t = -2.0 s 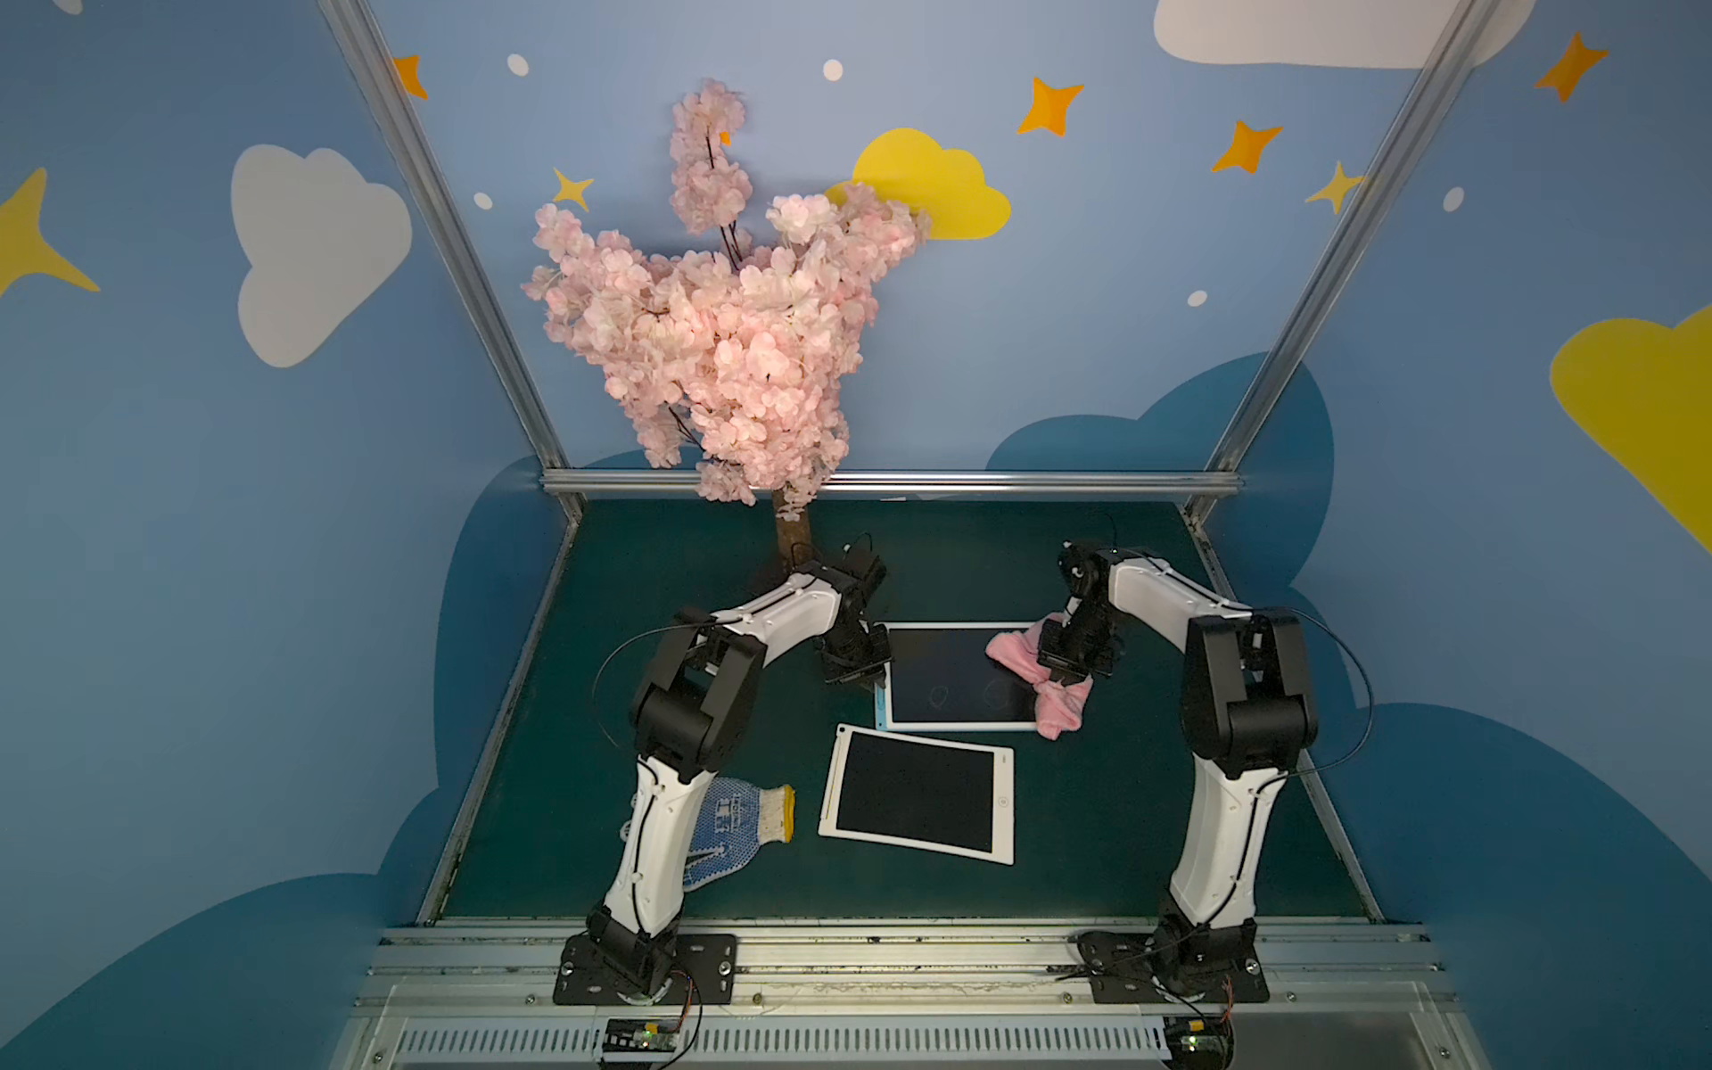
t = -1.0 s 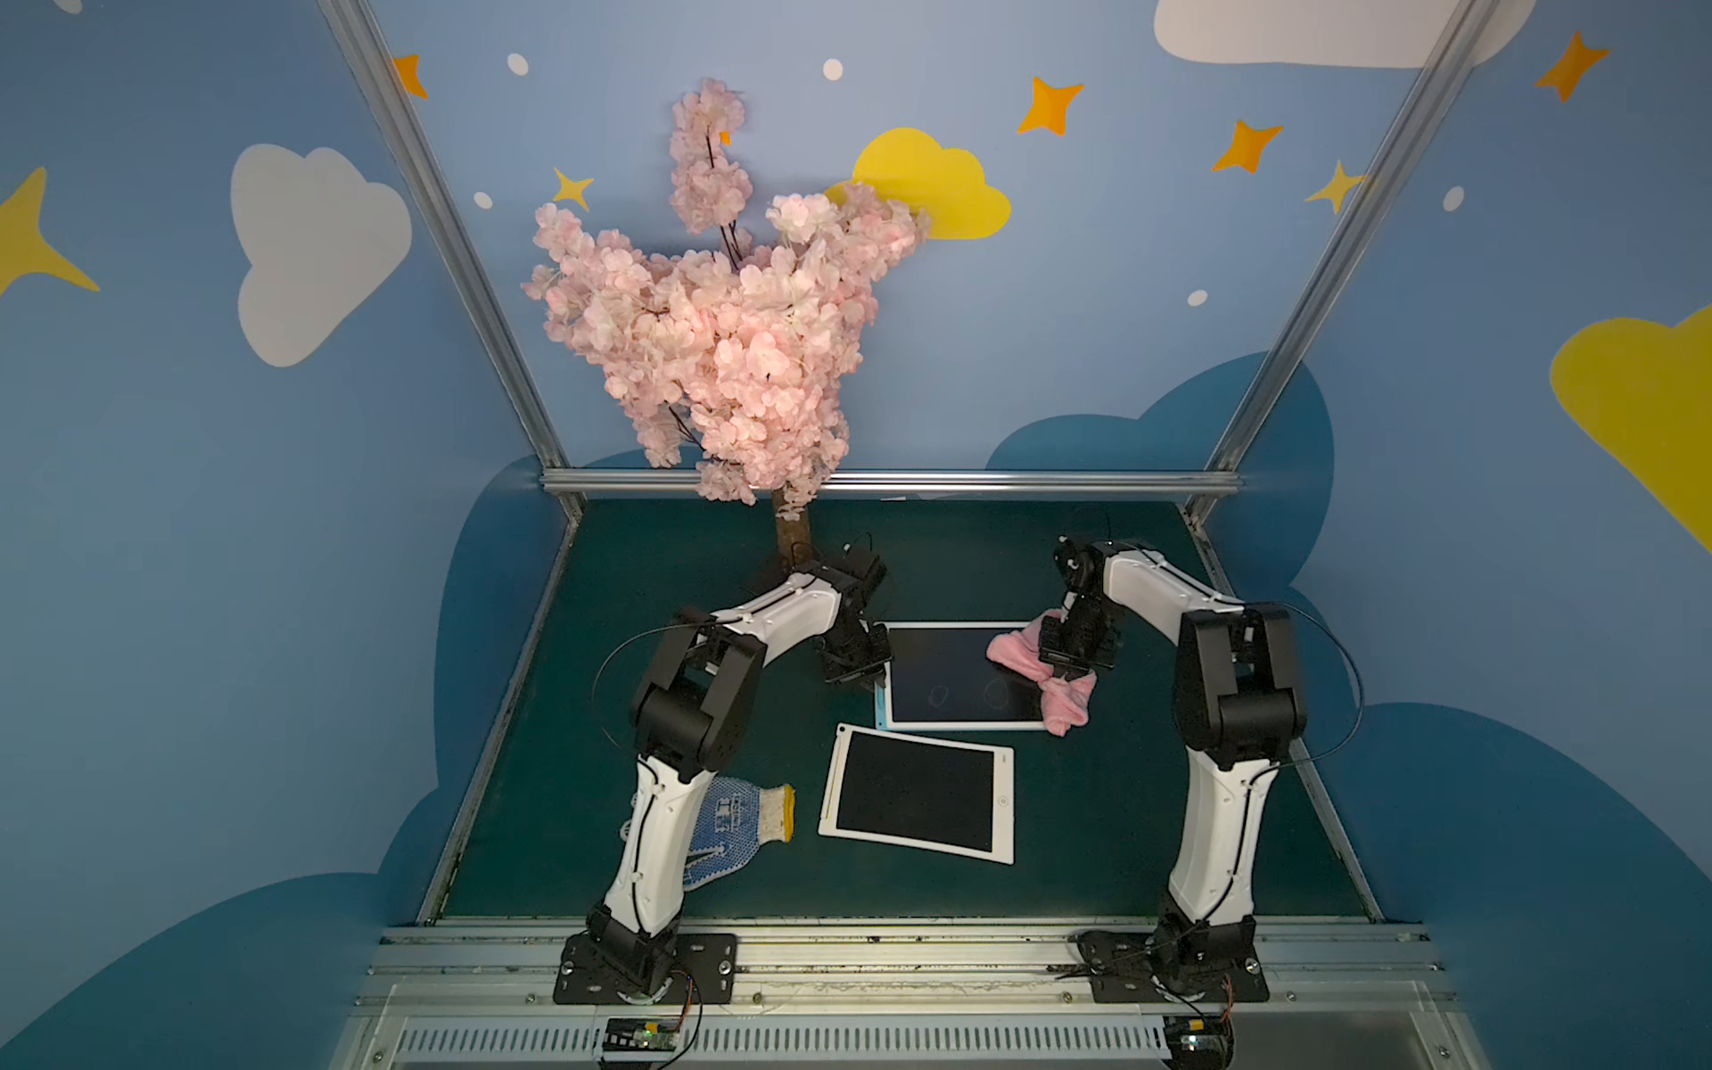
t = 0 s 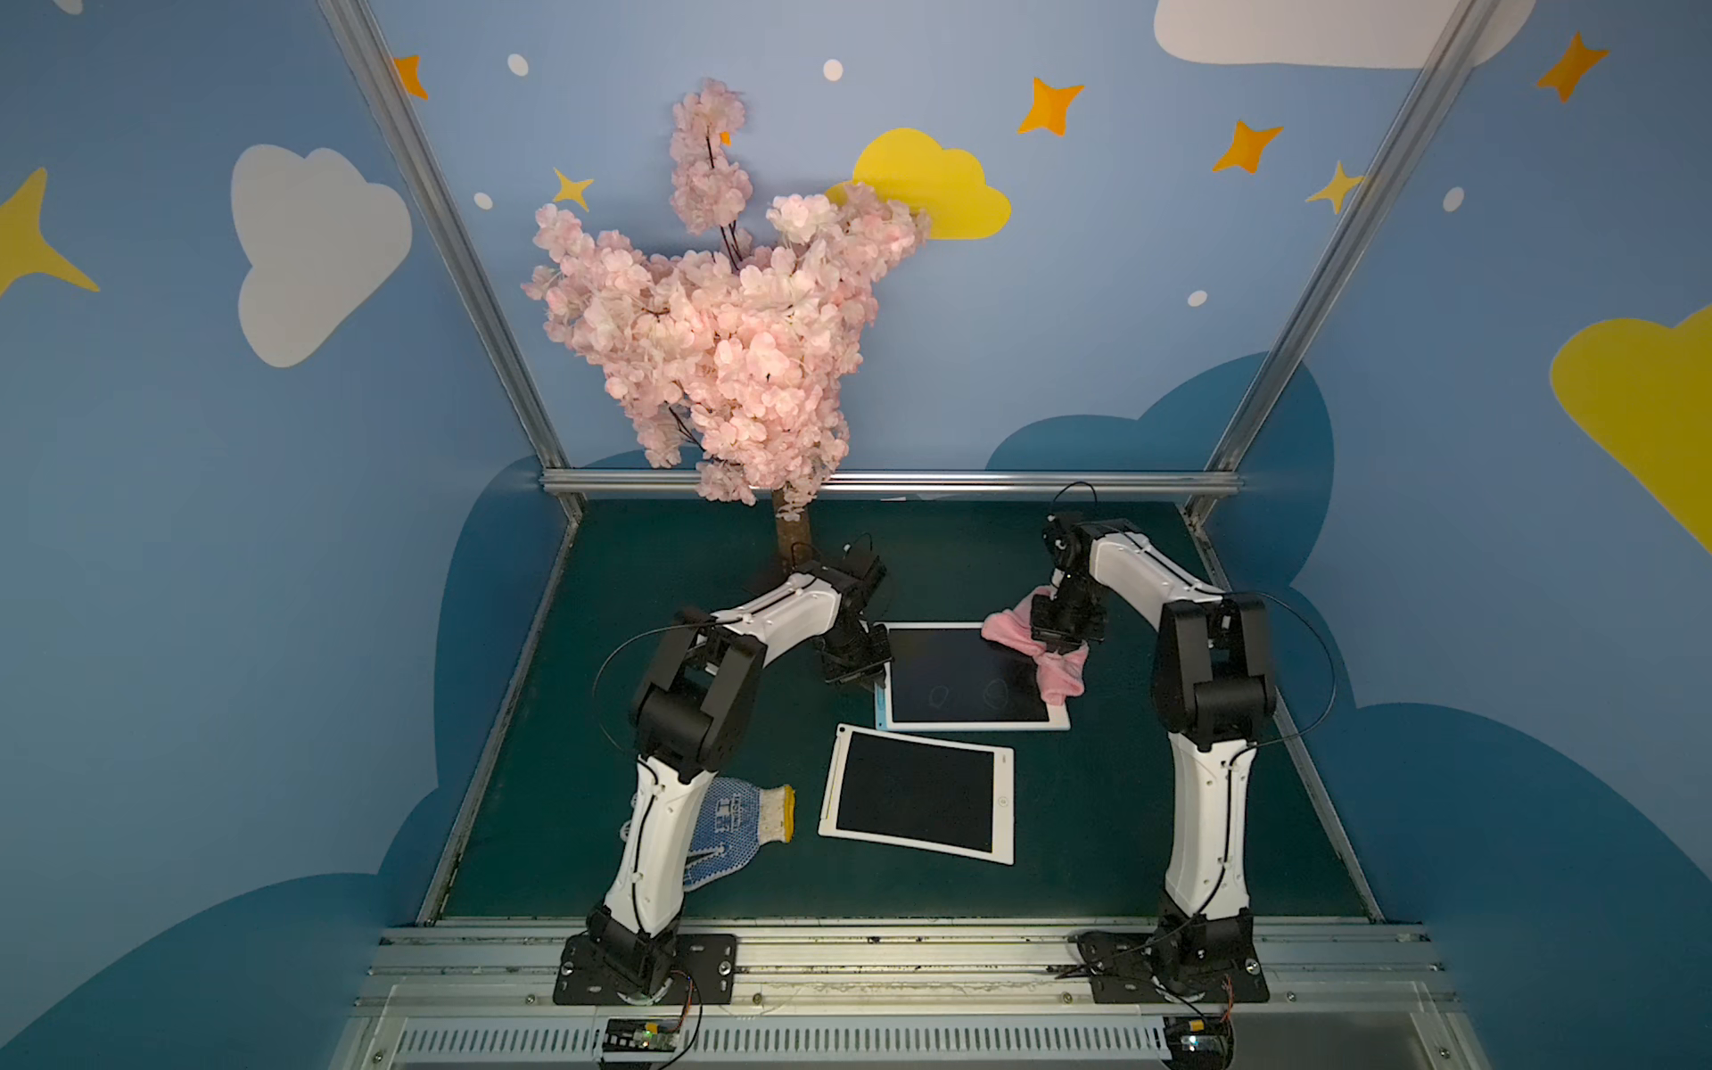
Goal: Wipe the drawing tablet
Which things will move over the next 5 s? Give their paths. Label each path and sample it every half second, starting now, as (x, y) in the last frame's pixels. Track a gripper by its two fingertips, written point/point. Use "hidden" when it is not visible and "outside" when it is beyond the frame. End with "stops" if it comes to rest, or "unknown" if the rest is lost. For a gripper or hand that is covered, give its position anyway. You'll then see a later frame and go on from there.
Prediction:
pink cloth: (1043, 642) (1054, 690) (1044, 663) (1048, 651) (1047, 657) (1048, 662) (1048, 662) (1044, 650) (1043, 647) (1043, 653) (1046, 671)
robot's right gripper: (1049, 653)/(1050, 653) (1062, 703)/(1063, 703) (1052, 666)/(1053, 666) (1051, 666)/(1052, 666) (1052, 666)/(1053, 666) (1055, 675)/(1056, 675) (1053, 673)/(1055, 673) (1050, 662)/(1051, 662) (1050, 662)/(1051, 662) (1052, 667)/(1053, 667) (1050, 679)/(1051, 679)

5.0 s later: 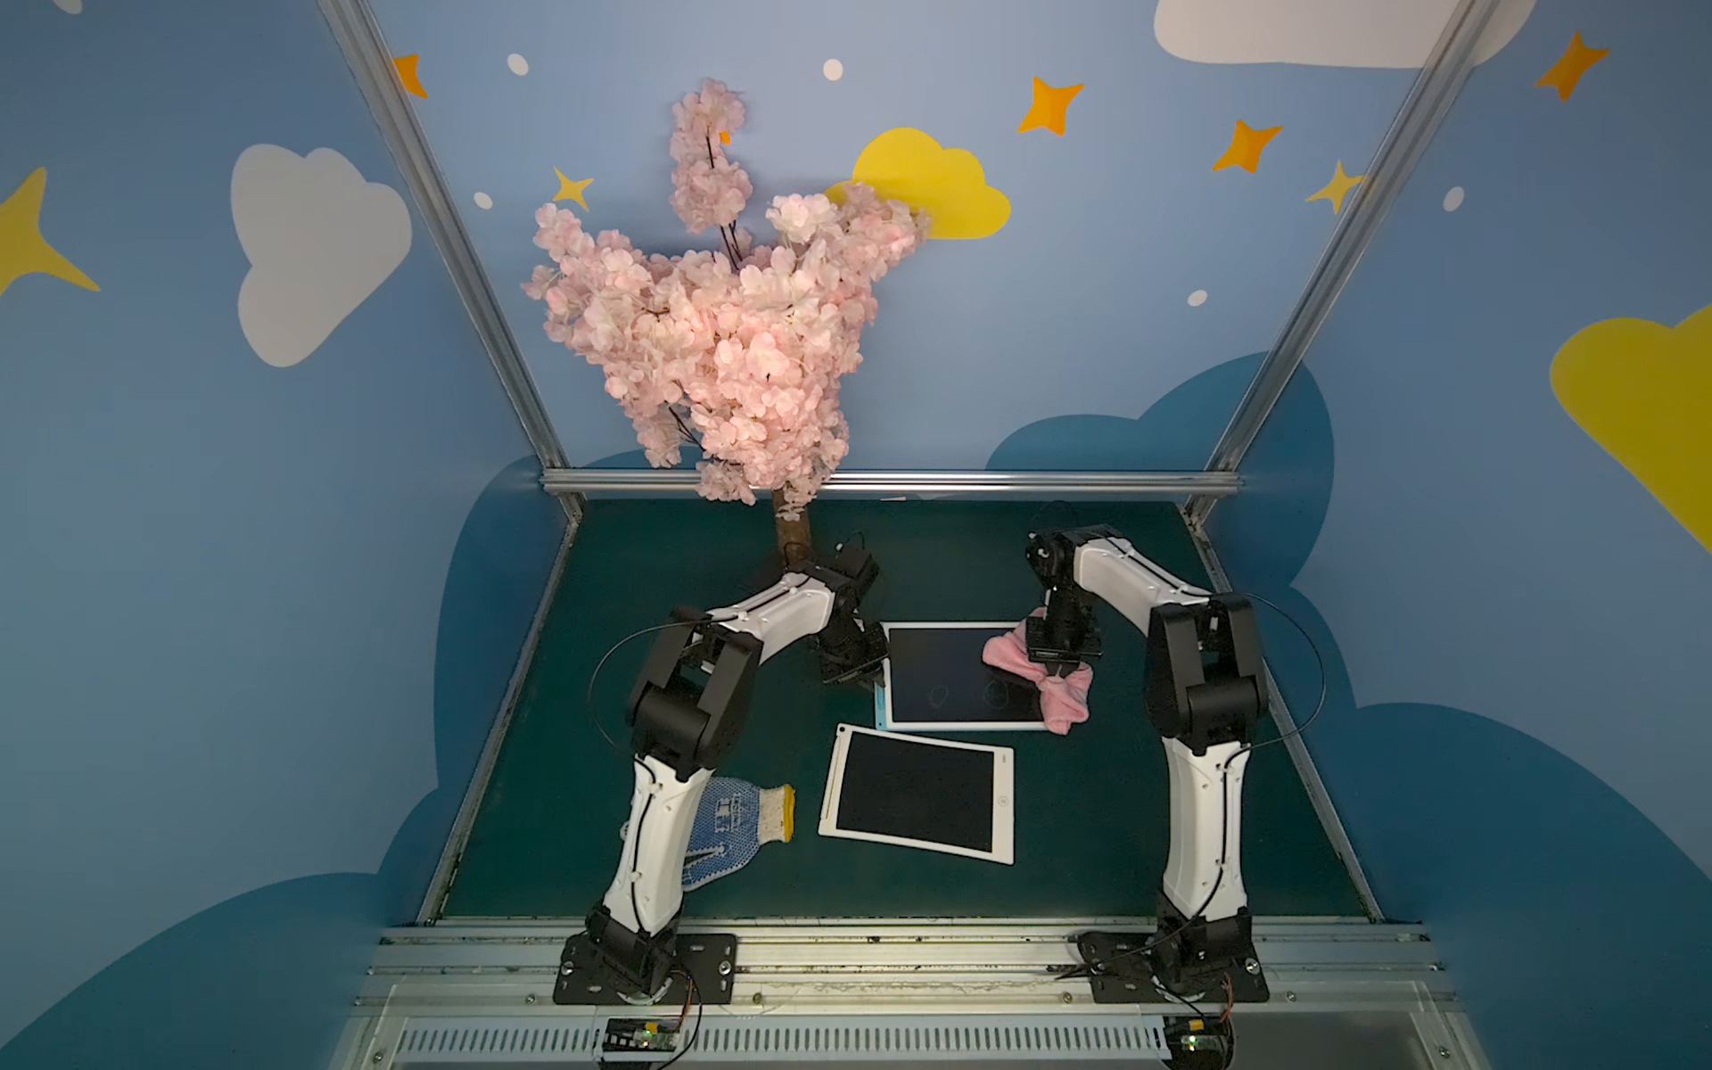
pink cloth: (1046, 671) (1046, 668) (1047, 659) (1051, 632) (1041, 646) (1042, 651) (1045, 655) (1052, 663) (1060, 693) (1063, 683) (1044, 679)
robot's right gripper: (1050, 679)/(1051, 679) (1047, 673)/(1048, 673) (1052, 669)/(1053, 669) (1063, 640)/(1064, 640) (1049, 662)/(1050, 662) (1056, 668)/(1057, 668) (1046, 666)/(1047, 666) (1069, 670)/(1070, 671) (1063, 711)/(1063, 711) (1084, 683)/(1085, 683) (1042, 688)/(1059, 691)

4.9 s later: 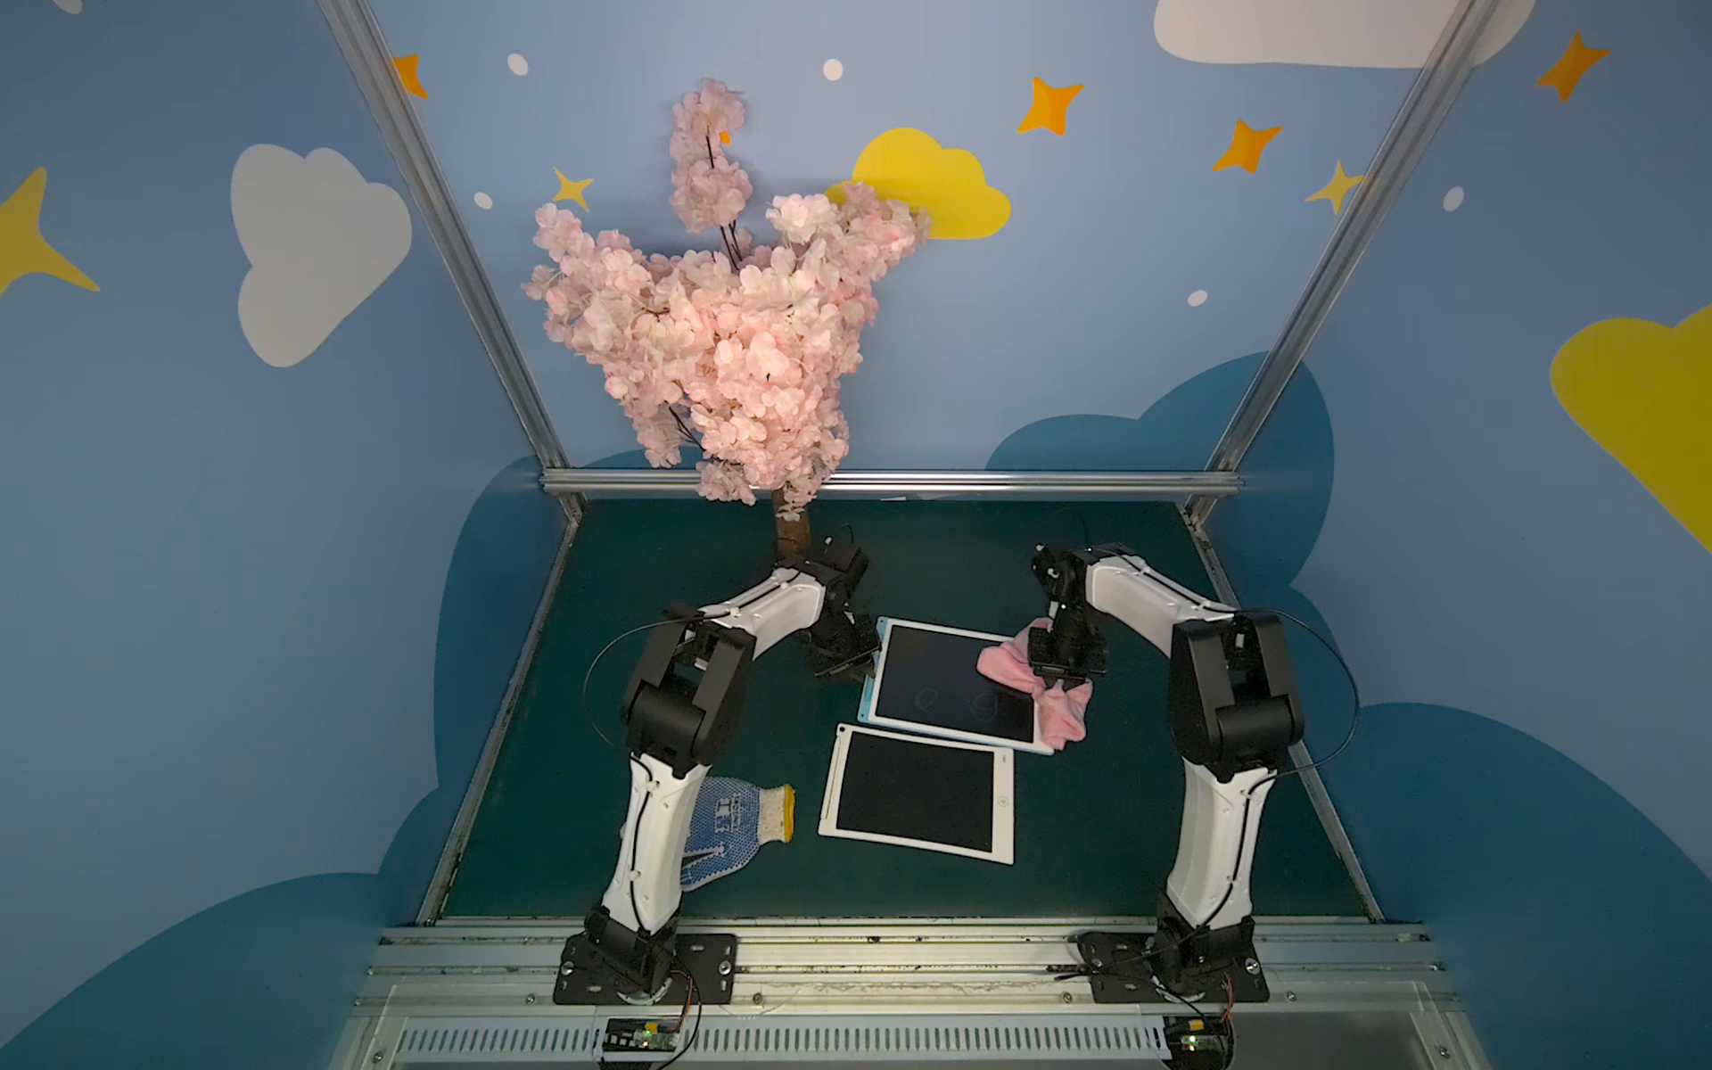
pink cloth: (1043, 679) (1045, 679) (1046, 679) (1046, 680) (1043, 682) (1046, 682) (1046, 682) (1029, 705) (1032, 712) (958, 712) (1037, 717)
robot's right gripper: (1051, 688)/(1058, 689) (1049, 689)/(1067, 692) (1047, 691)/(1065, 694) (1047, 690)/(1064, 692) (1043, 696)/(1060, 699) (1048, 693)/(1065, 696) (1046, 693)/(1064, 696) (1036, 720)/(1037, 720) (1041, 728)/(1042, 728) (963, 723)/(964, 723) (1048, 734)/(1049, 734)

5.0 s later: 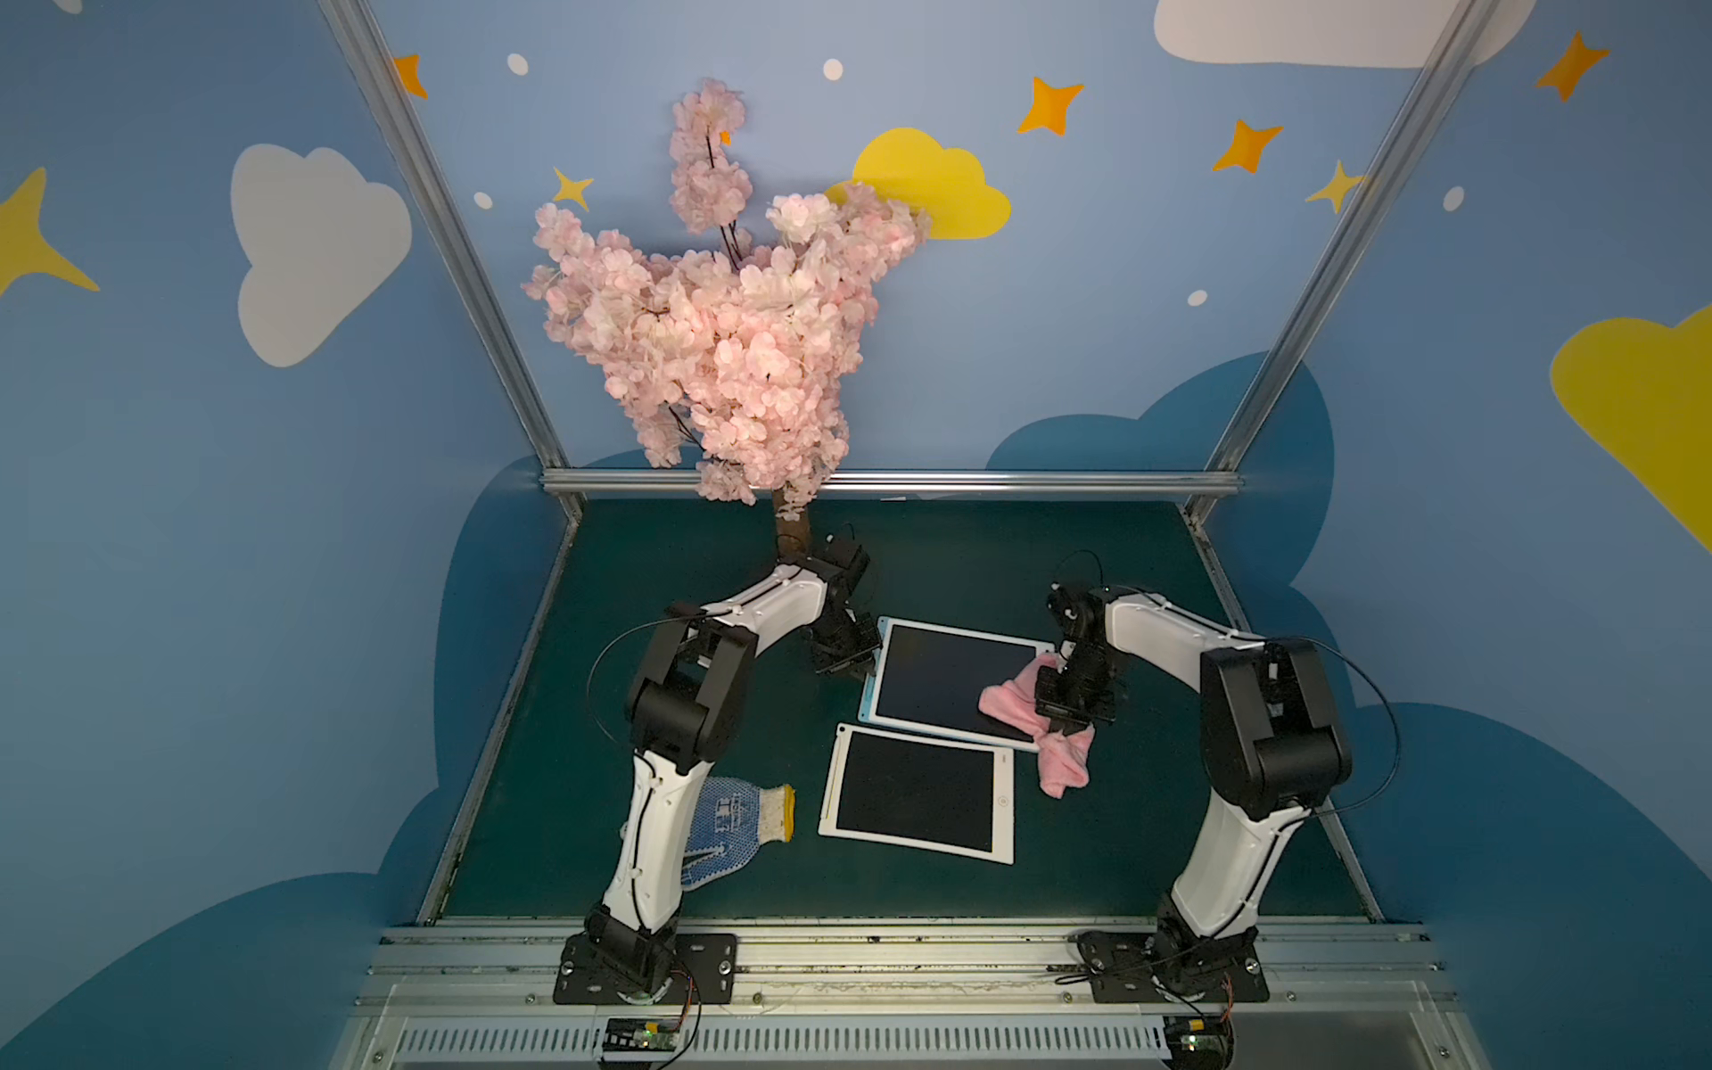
pink cloth: (1043, 717) (1036, 710) (961, 702) (858, 766) (869, 730) (853, 765) (861, 712) (847, 750) (853, 735) (852, 713) (861, 732)
robot's left gripper: (865, 673)/(873, 670) (853, 661)/(872, 654) (802, 714)/(811, 710) (799, 736)/(806, 733) (823, 815)/(828, 813) (835, 837)/(840, 834) (838, 829)/(843, 827) (822, 798)/(828, 795) stops
robot's right gripper: (1052, 734)/(1053, 735) (1062, 721)/(1063, 721) (968, 709)/(969, 708) (866, 782)/(866, 781) (877, 740)/(878, 740) (850, 775)/(851, 774) (862, 725)/(862, 725) (848, 758)/(849, 758) (846, 756)/(847, 756) (854, 715)/(855, 715) (855, 748)/(856, 748)

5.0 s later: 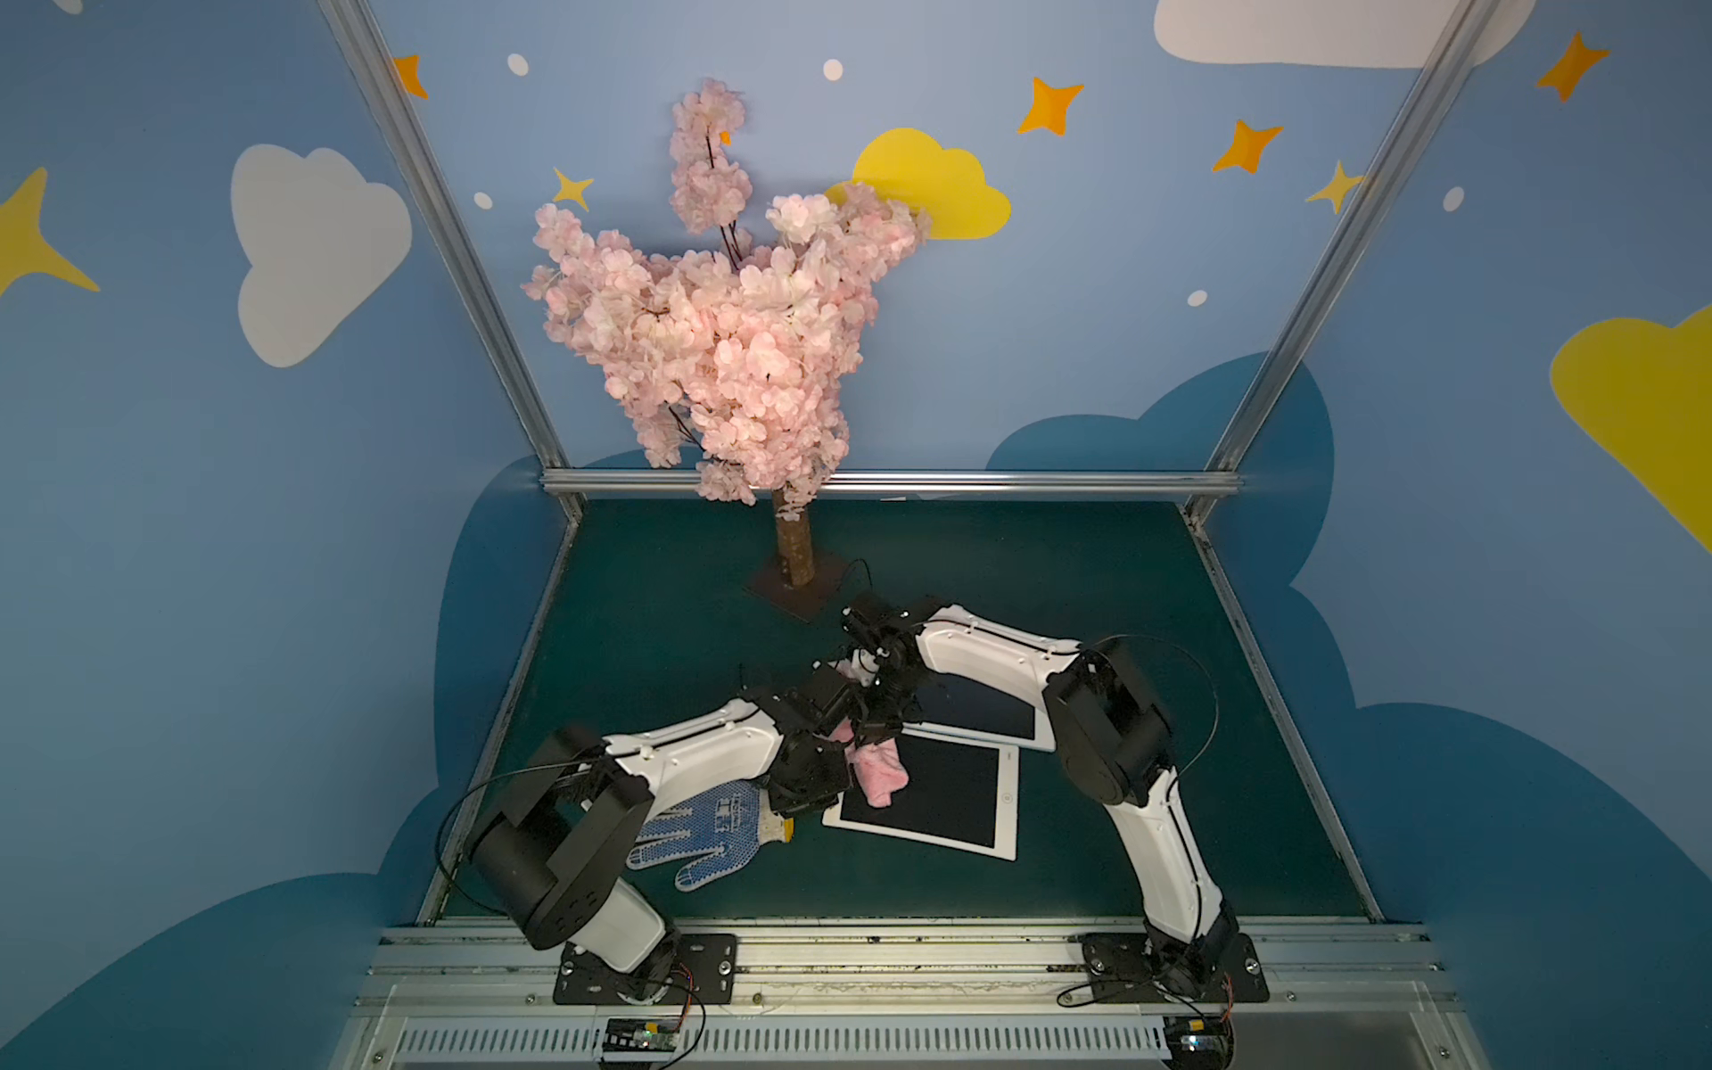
pink cloth: (861, 733) (853, 754) (904, 728) (903, 737) (903, 743) (908, 742) (926, 746) (929, 767) stops
robot's left gripper: (829, 803)/(834, 802) (828, 805)/(833, 803) (828, 806)/(833, 805) (829, 806)/(834, 804) (829, 805)/(834, 803) (829, 805)/(834, 803) (841, 741)/(847, 739) (845, 718)/(856, 715) stops
robot's right gripper: (859, 744)/(860, 744) (854, 765)/(854, 765) (920, 746)/(921, 746) (903, 753)/(904, 753) (923, 759)/(924, 759) (884, 762)/(885, 762) (945, 766)/(945, 766) (945, 783)/(946, 783) stops

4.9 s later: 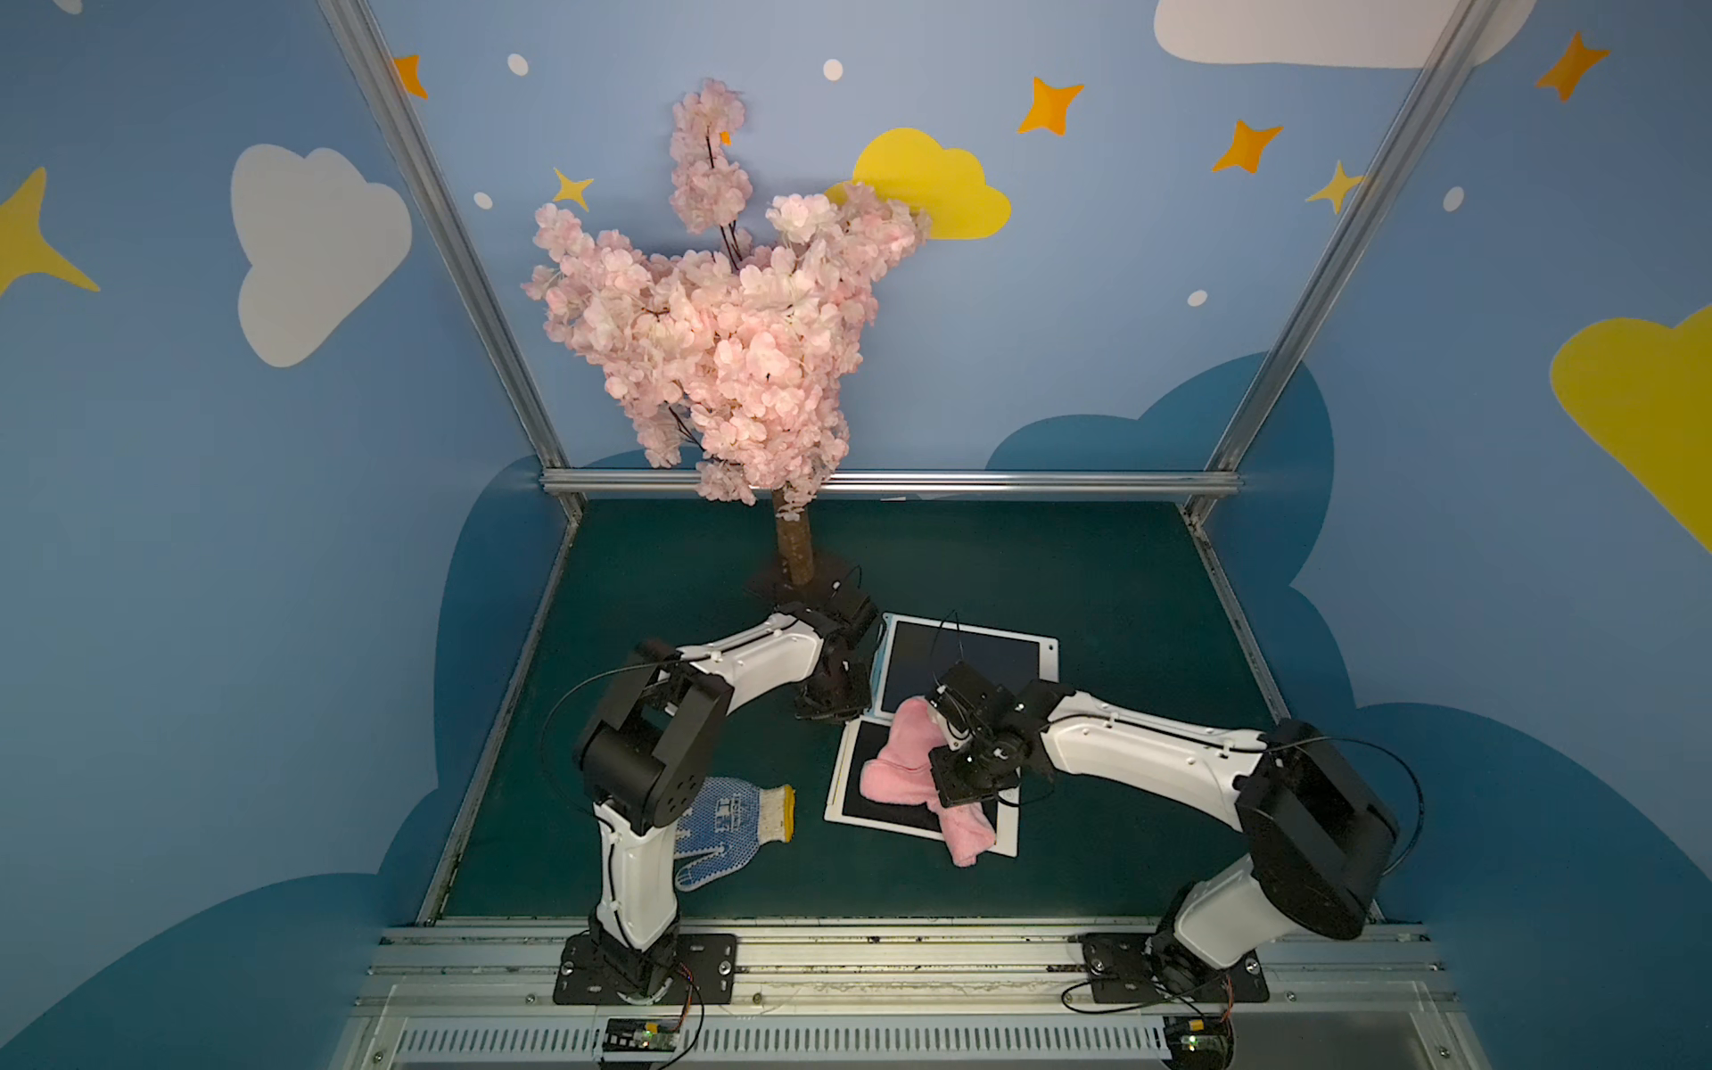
pink cloth: (926, 776) (928, 776) (904, 786) (872, 802) (912, 802) (834, 785) (865, 784) (846, 797) (853, 798) (869, 797) (893, 785)
robot's right gripper: (944, 790)/(945, 789) (946, 790)/(947, 790) (923, 800)/(924, 800) (885, 810)/(886, 809) (930, 815)/(931, 815) (834, 796)/(835, 795) (885, 794)/(886, 793) (824, 806)/(825, 805) (917, 815)/(917, 815) (838, 805)/(838, 804) (961, 800)/(962, 800)

